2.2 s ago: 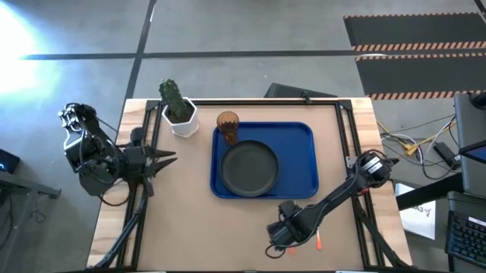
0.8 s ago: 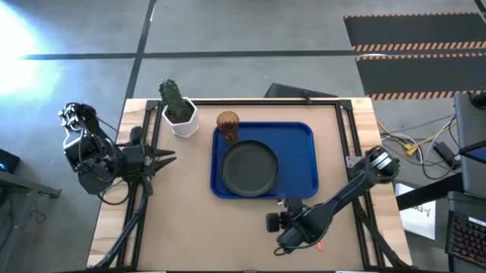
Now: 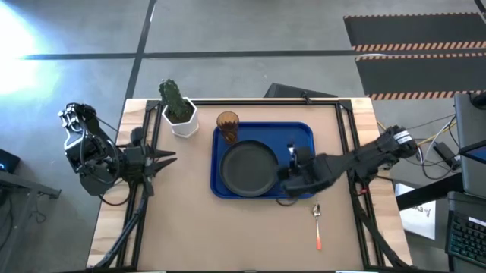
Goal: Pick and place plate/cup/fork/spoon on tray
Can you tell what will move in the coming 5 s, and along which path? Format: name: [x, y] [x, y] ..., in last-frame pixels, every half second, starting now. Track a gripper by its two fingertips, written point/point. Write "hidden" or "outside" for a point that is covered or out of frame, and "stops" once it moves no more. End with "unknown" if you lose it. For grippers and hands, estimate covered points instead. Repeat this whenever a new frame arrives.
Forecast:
robot's right gripper: [293, 164]/[293, 164] [287, 167]/[287, 167] [284, 170]/[284, 170] [284, 165]/[284, 165] [284, 165]/[284, 165] [283, 165]/[284, 165] [282, 167]/[283, 167] [289, 174]/[292, 172] [304, 197]/[312, 193] [310, 225]/[318, 224] [315, 234]/[324, 234]

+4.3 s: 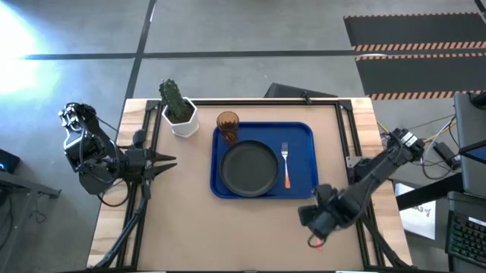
spoon with orange handle: [317, 226] hidden hidden hidden hidden [314, 196] [301, 162] [300, 167] [299, 167] [296, 160] [296, 158]
robot's right gripper: [314, 218]/[323, 216] [315, 235]/[324, 234] [311, 232]/[320, 232] [312, 230]/[318, 230] [312, 229]/[312, 229] [311, 197]/[311, 197] [300, 164]/[300, 164] [297, 172]/[297, 172] [296, 171]/[296, 171] [291, 161]/[292, 161] [292, 159]/[292, 159]

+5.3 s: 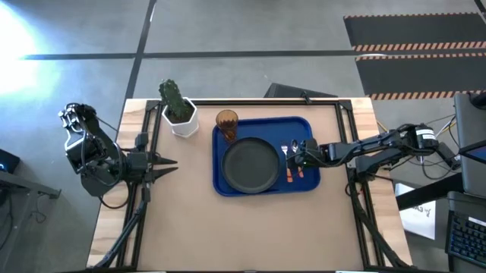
robot's right gripper: [294, 159]/[294, 159] [294, 159]/[294, 159] [293, 159]/[295, 159] [282, 154]/[285, 154] [292, 145]/[295, 145] [286, 120]/[286, 120] [258, 117]/[258, 117] [257, 105]/[257, 105] [267, 115]/[267, 115] stops

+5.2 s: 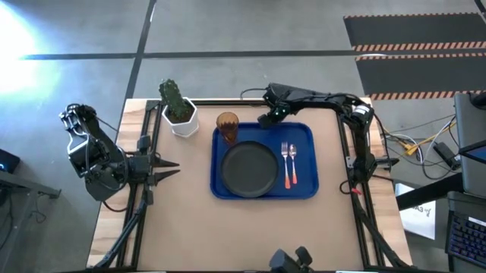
fork with orange handle: [286, 165] [281, 176] [277, 186] [275, 191] stops
spoon with orange handle: [293, 163] [288, 174] [284, 184] [283, 190] stops
blue tray: [264, 161] [258, 171] [254, 180] [251, 186] stops
dark round plate: [249, 169] [244, 180] [239, 190] [236, 196] stops
translucent brown cup: [229, 128] [222, 137] [216, 146] [213, 153] stops
robot's left gripper: [180, 166]/[180, 170] [180, 166]/[180, 170] [180, 166]/[180, 170] [180, 166]/[180, 170] [180, 169]/[180, 173] [164, 165]/[165, 168] [171, 190]/[172, 192] [178, 194]/[179, 196] [192, 194]/[192, 194] [198, 191]/[198, 191] [201, 190]/[201, 190]
robot's right gripper: [269, 120]/[270, 120] [263, 128]/[263, 128] [258, 138]/[258, 138] [256, 143]/[256, 143] [256, 141]/[256, 141] [267, 116]/[267, 116] [265, 127]/[265, 127] [252, 141]/[252, 141] [248, 141]/[248, 141] stops

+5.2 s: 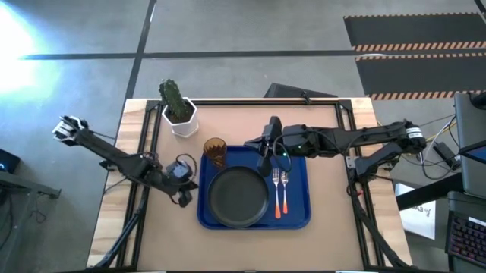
robot's left gripper: [199, 187]/[199, 187] [184, 176]/[184, 176] [157, 187]/[157, 187] [145, 187]/[145, 187] [149, 189]/[149, 189] [152, 190]/[152, 190] [171, 191]/[171, 191] [181, 191]/[181, 191] [189, 170]/[189, 170] [192, 158]/[192, 158] [193, 160]/[193, 160]
robot's right gripper: [248, 142]/[248, 142] [258, 134]/[258, 134] [281, 167]/[281, 167] [294, 171]/[294, 171] [308, 165]/[307, 165] [311, 167]/[311, 167] [312, 162]/[312, 162] [312, 162]/[312, 162] [311, 153]/[311, 153] [307, 150]/[307, 149] [305, 152]/[305, 152]

